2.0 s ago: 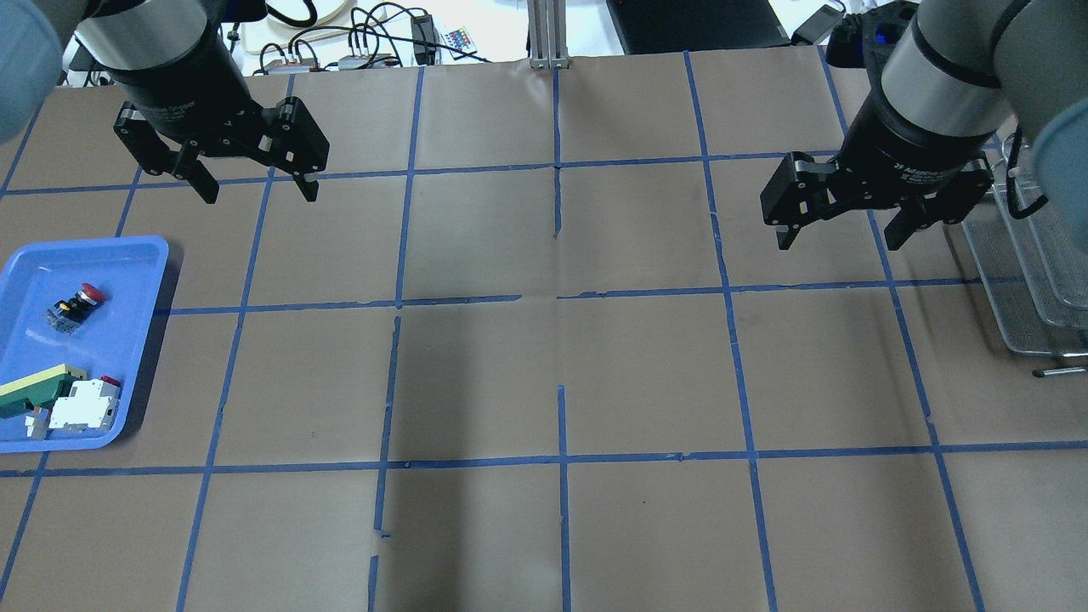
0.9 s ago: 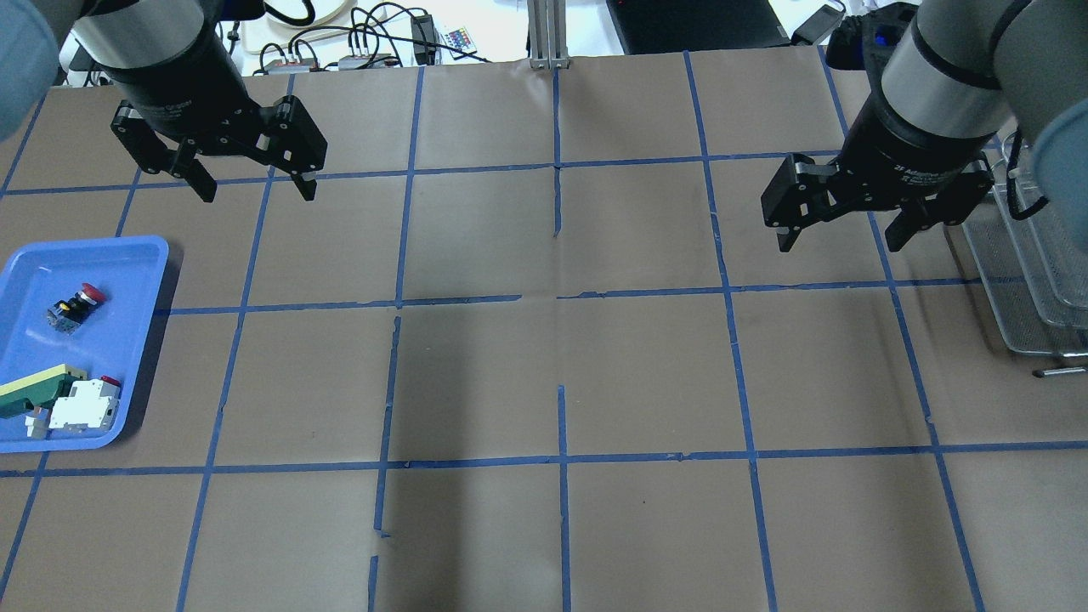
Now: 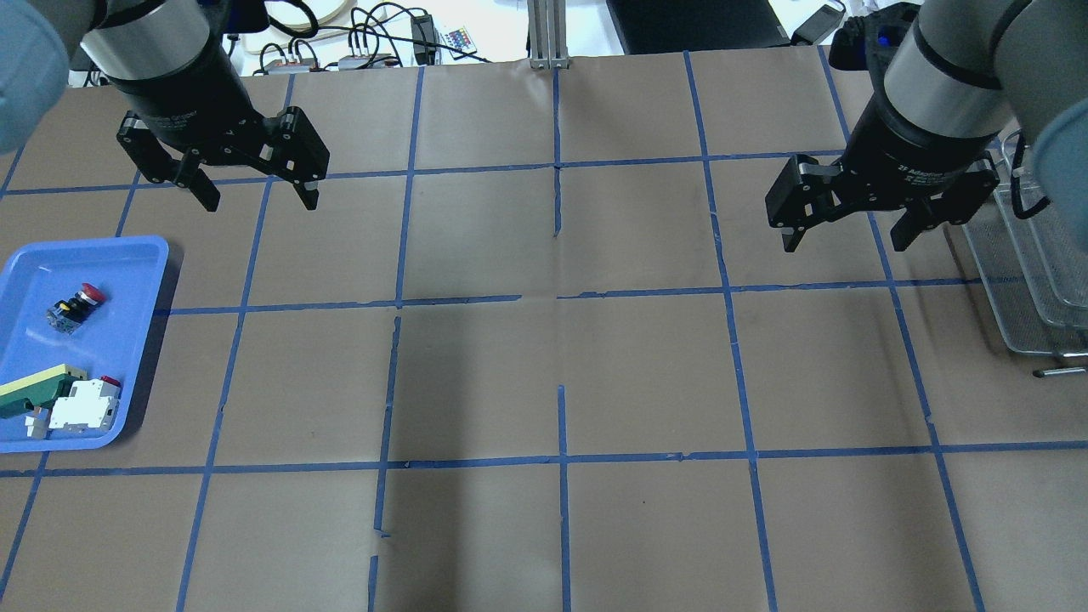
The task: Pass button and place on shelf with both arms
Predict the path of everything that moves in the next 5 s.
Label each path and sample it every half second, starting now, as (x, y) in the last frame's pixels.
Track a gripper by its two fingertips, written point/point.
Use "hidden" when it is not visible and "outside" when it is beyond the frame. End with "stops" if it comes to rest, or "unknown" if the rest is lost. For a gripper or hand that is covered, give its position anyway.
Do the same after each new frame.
robot's left gripper: (220, 205)/(311, 203) (220, 211)/(310, 209) (124, 254)/(205, 251) (15, 293)/(80, 299) outside/(28, 310) (10, 288)/(46, 319) (23, 293)/(57, 324) (30, 306)/(63, 333) (44, 315)/(75, 340) (50, 315)/(77, 339) (63, 315)/(74, 326)
robot's right gripper: (793, 244)/(894, 243) (793, 243)/(894, 243) (794, 244)/(895, 243) (794, 245)/(895, 244) (791, 236)/(892, 237) (788, 216)/(888, 220) (717, 211)/(804, 254) (653, 200)/(719, 274) (643, 177)/(685, 270) (616, 173)/(636, 270) (616, 174)/(631, 269)

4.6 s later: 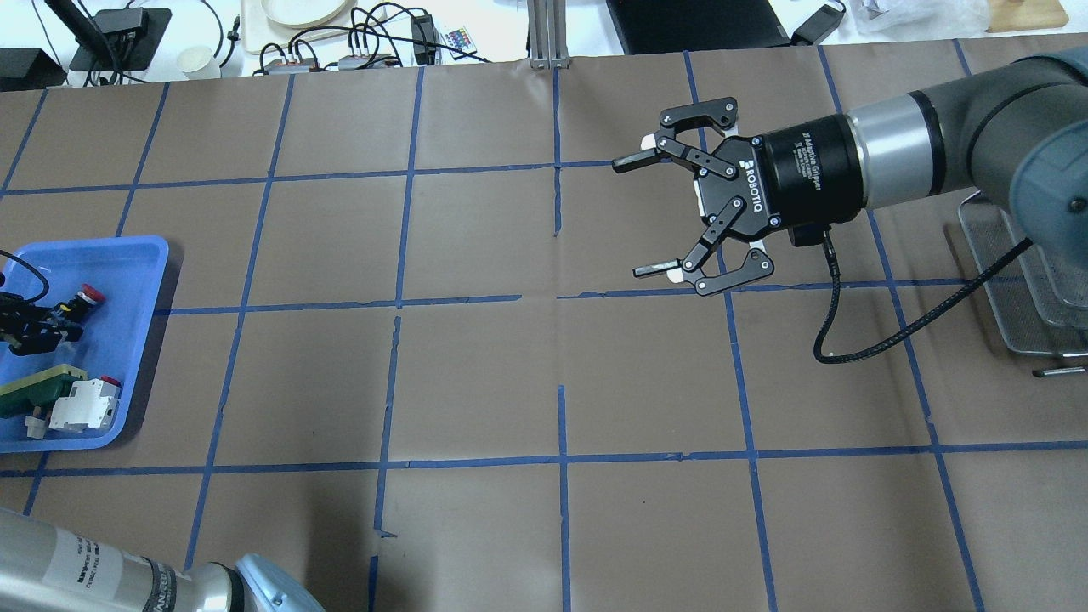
red-capped push button: (75, 306) (83, 288) (91, 271) (207, 256) (370, 243) (444, 248) (492, 254) (519, 263) (533, 268) stops
robot's left gripper: (53, 315)/(77, 337) (60, 313)/(72, 325) (55, 286)/(68, 299) (187, 262)/(196, 279) (350, 245)/(355, 269) (442, 241)/(445, 270) (487, 257)/(490, 290) (510, 265)/(515, 297) (518, 265)/(524, 297) stops
robot's right gripper: (615, 174)/(634, 271) (616, 172)/(631, 267) (612, 150)/(618, 252) (611, 133)/(610, 233) (612, 135)/(610, 232) (616, 163)/(621, 254) (617, 176)/(625, 264) (604, 183)/(612, 270) (580, 206)/(592, 294) (577, 224)/(593, 314) (571, 227)/(588, 317)

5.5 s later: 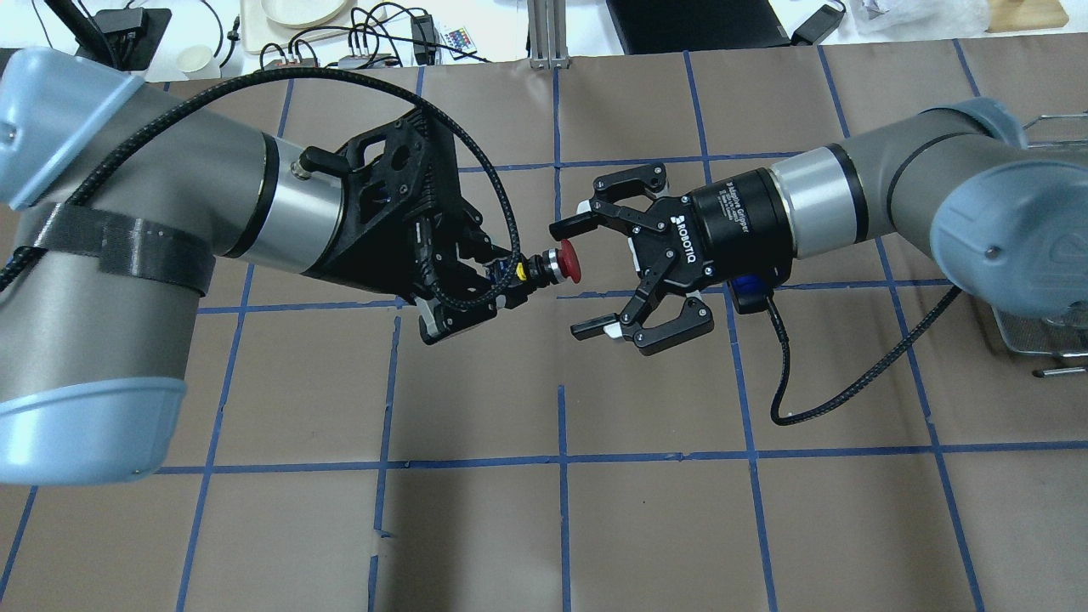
red-capped push button: (536, 269) (536, 269) (536, 271) (536, 272) (537, 273) (554, 266) (657, 255) (796, 281) (983, 249) hidden hidden
robot's left gripper: (519, 268)/(525, 300) (519, 267)/(525, 299) (519, 267)/(524, 300) (517, 264)/(523, 297) (507, 237)/(521, 314) (484, 233)/(504, 321) (391, 238)/(428, 308) (245, 252)/(302, 291) (219, 179)/(287, 193) (228, 176)/(308, 174) (206, 220)/(291, 214)
robot's right gripper: (554, 239)/(573, 330) (552, 242)/(571, 330) (546, 256)/(558, 313) (548, 256)/(557, 307) (551, 257)/(559, 298) (566, 247)/(573, 288) (658, 229)/(673, 269) (789, 265)/(826, 290) (985, 240)/(1029, 236) outside outside

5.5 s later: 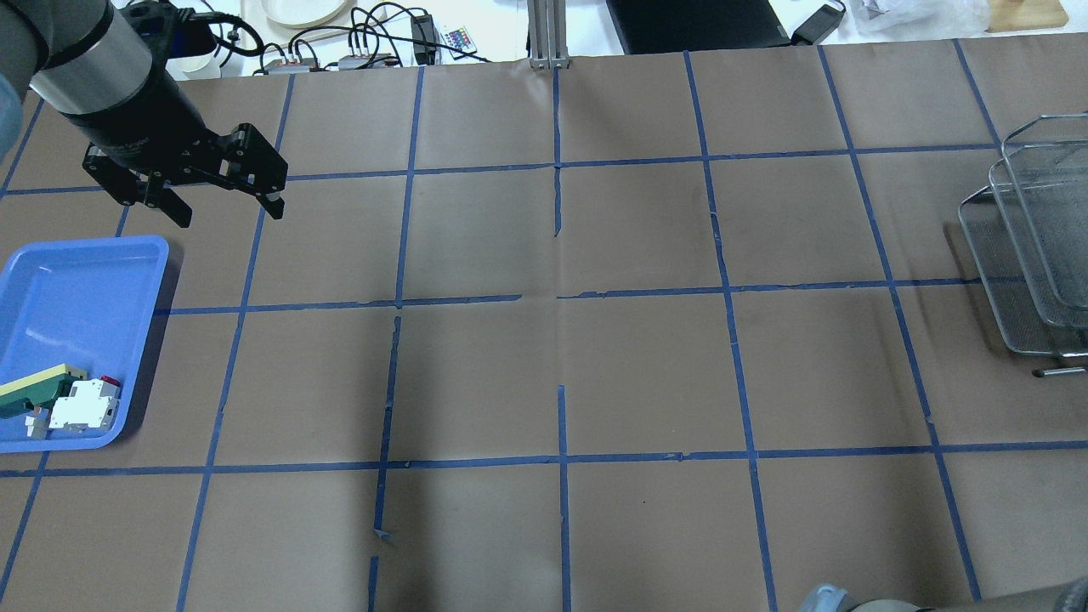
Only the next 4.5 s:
robot's left gripper: (192, 221)/(277, 213) (177, 215)/(265, 204) (178, 218)/(267, 203) (183, 220)/(272, 205) (208, 220)/(295, 209) stops
robot's right gripper: outside outside outside outside (1012, 194)/outside (837, 215)/(936, 216) (760, 270)/(854, 271) (784, 271)/(880, 275) (800, 258)/(899, 260) (799, 254)/(899, 256)

